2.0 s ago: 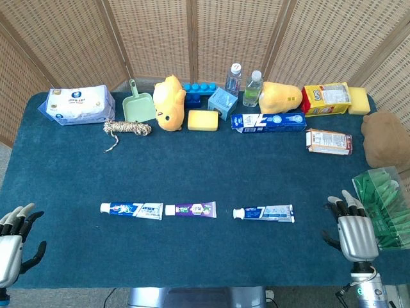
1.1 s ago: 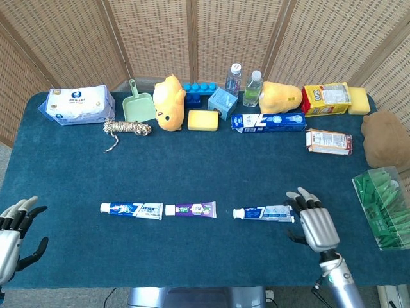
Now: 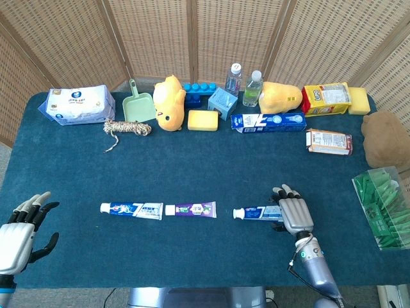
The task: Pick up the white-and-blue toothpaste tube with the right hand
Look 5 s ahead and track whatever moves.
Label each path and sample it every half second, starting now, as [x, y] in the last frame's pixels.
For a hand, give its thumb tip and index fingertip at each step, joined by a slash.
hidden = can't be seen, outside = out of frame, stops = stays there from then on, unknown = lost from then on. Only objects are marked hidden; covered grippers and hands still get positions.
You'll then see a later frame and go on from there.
white-and-blue toothpaste tube: [265, 214] [265, 212] [260, 207] [261, 201] [262, 202] [257, 207] [243, 219] [229, 225] [219, 231] [216, 234] [216, 236]
left robot hand: [57, 233]/[59, 203] [58, 233]/[60, 203] [59, 233]/[60, 202] [64, 233]/[65, 200] [73, 230]/[76, 197] [95, 224]/[102, 194] [128, 220]/[138, 195] [155, 223]/[165, 199] [172, 225]/[182, 203] [179, 227]/[189, 207] [183, 229]/[192, 212]
right robot hand: [272, 225]/[271, 198] [274, 224]/[271, 200] [268, 219]/[267, 195] [268, 216]/[267, 192] [268, 214]/[269, 194] [260, 218]/[264, 200] [246, 230]/[249, 211] [232, 236]/[236, 217] [223, 242]/[227, 222] [220, 245]/[224, 225] [220, 246]/[224, 226]

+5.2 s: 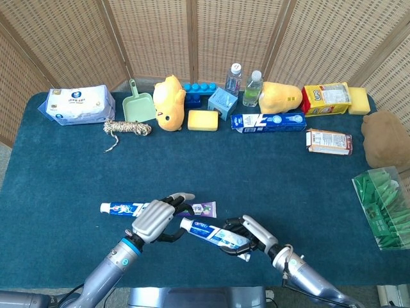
white-and-blue toothpaste tube: [217, 236] [220, 235] [220, 235] [221, 235] [221, 235] [221, 234] [223, 232] [228, 228] [224, 226] [216, 234] [213, 238]
left robot hand: [184, 229]/[193, 214] [187, 227]/[194, 216] [187, 227]/[195, 216] [186, 225]/[194, 215] [183, 223]/[192, 214] [179, 218]/[190, 211] [169, 210]/[182, 198] [158, 205]/[169, 181] [160, 218]/[170, 185] [173, 223]/[185, 189] [176, 221]/[188, 189]
right robot hand: [220, 247]/[224, 227] [224, 246]/[227, 226] [224, 246]/[228, 226] [225, 246]/[228, 226] [225, 246]/[229, 226] [225, 246]/[229, 227] [228, 244]/[231, 224] [231, 240]/[235, 220] [227, 238]/[231, 219] [220, 245]/[224, 225] [217, 249]/[221, 228]

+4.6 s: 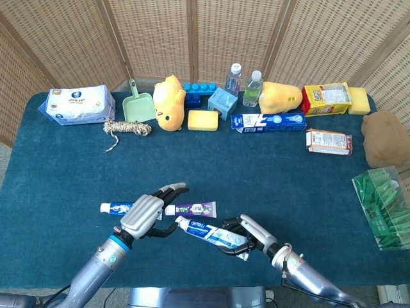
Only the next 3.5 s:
white-and-blue toothpaste tube: [214, 236] [213, 239] [212, 242] [213, 243] [227, 220] [258, 196] [275, 189] [279, 203]
left robot hand: [177, 223]/[188, 190] [176, 221]/[188, 189] [177, 222]/[187, 189] [176, 221]/[186, 186] [140, 209]/[147, 173] [94, 214]/[94, 177] [68, 218]/[64, 182] [55, 224]/[49, 189]
right robot hand: [218, 247]/[222, 227] [217, 250]/[220, 229] [215, 254]/[218, 232] [216, 255]/[218, 233] [229, 231]/[233, 212] [259, 207]/[264, 189] [284, 196]/[285, 181] [297, 194]/[295, 178]

